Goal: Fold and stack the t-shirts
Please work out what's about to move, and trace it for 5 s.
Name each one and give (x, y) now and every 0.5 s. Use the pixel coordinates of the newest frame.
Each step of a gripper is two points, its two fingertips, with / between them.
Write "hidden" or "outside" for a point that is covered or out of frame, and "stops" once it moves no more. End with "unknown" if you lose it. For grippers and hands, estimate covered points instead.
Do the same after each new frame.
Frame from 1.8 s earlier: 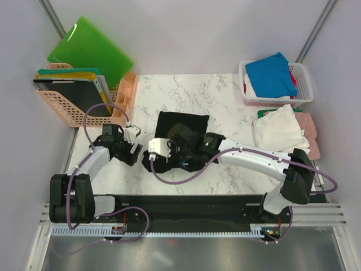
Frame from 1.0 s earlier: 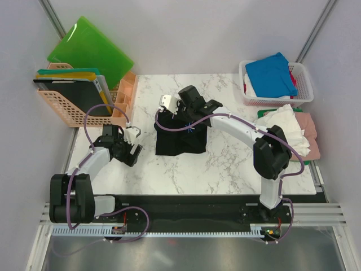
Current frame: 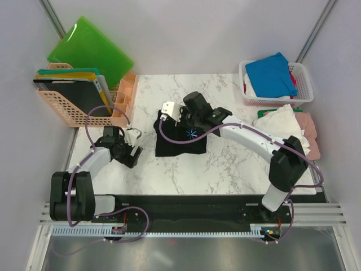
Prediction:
black t-shirt: (180, 133) (180, 140) (181, 148) (182, 153) stops
robot's right gripper: (183, 120)/(183, 120) (178, 149)/(178, 149) (187, 184)/(186, 169) (200, 181)/(202, 164) (195, 136)/(203, 120) (180, 116)/(186, 103) (187, 121)/(193, 109) (183, 120)/(189, 108) (180, 121)/(185, 109) (180, 123)/(180, 123) (185, 124)/(185, 124)

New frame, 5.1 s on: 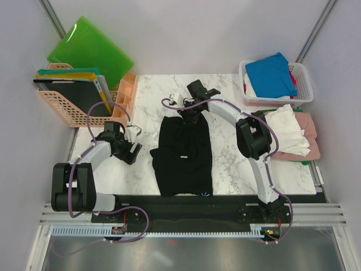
black t-shirt: (183, 155) (183, 160) (184, 165) (187, 173) (188, 176) (188, 176) (187, 176) (187, 175) (186, 171) (186, 167) (186, 160)
robot's right gripper: (184, 123)/(184, 123) (184, 128)/(184, 128) (188, 145)/(188, 145) (197, 191)/(195, 180) (192, 186)/(191, 167) (176, 170)/(176, 167) (165, 169)/(165, 168) (166, 195)/(163, 179) (178, 164)/(178, 164) (181, 171)/(181, 171) (178, 137)/(178, 137)

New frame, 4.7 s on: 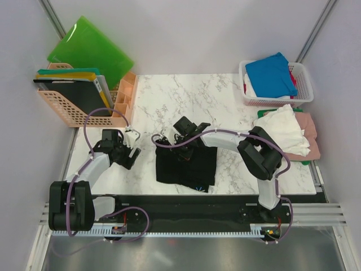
black t-shirt: (186, 165) (185, 155) (185, 144) (184, 136) (185, 136) (185, 136) (185, 138) stops
robot's left gripper: (119, 155)/(133, 164) (119, 156)/(133, 165) (120, 155)/(134, 164) (120, 119)/(137, 131) (158, 121)/(168, 134) (164, 114)/(174, 126) (167, 128)/(176, 139) (168, 127)/(177, 138) (168, 128)/(177, 138) (160, 125)/(170, 136) (136, 103)/(152, 119)
robot's right gripper: (180, 160)/(180, 160) (179, 131)/(179, 131) (174, 114)/(186, 98) (211, 143)/(223, 131) (203, 129)/(215, 116) (189, 138)/(199, 126) (188, 148)/(197, 137) (191, 151)/(200, 139) (197, 156)/(205, 144) (205, 155)/(215, 139) (218, 126)/(232, 108)

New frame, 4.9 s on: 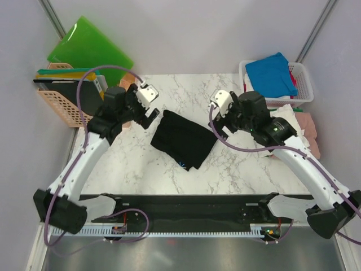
black t-shirt: (184, 139) (184, 139) (184, 139) (173, 146) (162, 152) (156, 156) stops
robot's left gripper: (141, 100)/(156, 116) (128, 127)/(143, 142) (109, 136)/(127, 146) (96, 139)/(117, 145) (94, 139)/(115, 145) (94, 139)/(115, 145) (96, 139)/(117, 145) (110, 119)/(128, 128) (114, 115)/(132, 125) stops
robot's right gripper: (214, 128)/(227, 109) (234, 126)/(252, 114) (200, 132)/(211, 121) (180, 140)/(191, 128) (167, 155)/(175, 141) (152, 162)/(158, 147) (178, 121)/(190, 102) (259, 102)/(280, 96) (280, 117)/(301, 117) (282, 122)/(302, 125) (284, 124)/(302, 127)

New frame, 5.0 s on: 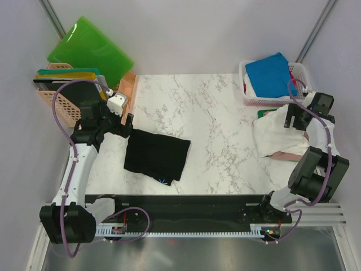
white t-shirt: (280, 132) (280, 132) (280, 132) (280, 132) (280, 132) (280, 132) (279, 131) (279, 131) (283, 127) (285, 125) (286, 127)
robot's left gripper: (114, 118)/(132, 126) (116, 119)/(133, 128) (116, 119)/(133, 128) (116, 119)/(133, 128) (116, 119)/(133, 128) (119, 121)/(136, 130) (120, 123)/(136, 132) (120, 127)/(136, 136) stops
robot's right gripper: (286, 125)/(304, 128) (288, 136)/(304, 142) (291, 141)/(303, 146) (295, 142)/(296, 142) (294, 138)/(309, 143) (293, 140)/(301, 144) (296, 140)/(296, 140) (295, 136)/(295, 136) (297, 125)/(297, 125) (301, 118)/(301, 118) (299, 128)/(299, 128)

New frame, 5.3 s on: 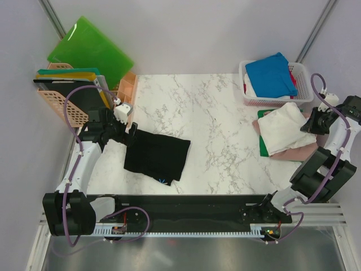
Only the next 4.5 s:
white t-shirt: (286, 129) (291, 131) (294, 133) (295, 133) (296, 133) (295, 133) (293, 133) (280, 131) (255, 127) (232, 121)
pink t-shirt: (288, 136) (288, 136) (288, 136) (288, 136) (288, 136) (288, 136) (286, 135) (274, 132) (248, 127) (224, 122)
green t-shirt: (284, 135) (284, 135) (284, 135) (284, 135) (284, 135) (284, 135) (282, 135) (270, 132) (245, 127) (222, 121)
robot's right gripper: (303, 129)/(303, 129) (312, 136)/(312, 136) (311, 144)/(316, 145) (312, 139)/(336, 143) (285, 142)/(303, 146) (286, 123)/(304, 127) (280, 135)/(298, 138) (266, 132)/(284, 130) (240, 129)/(256, 124) (216, 123)/(231, 116)

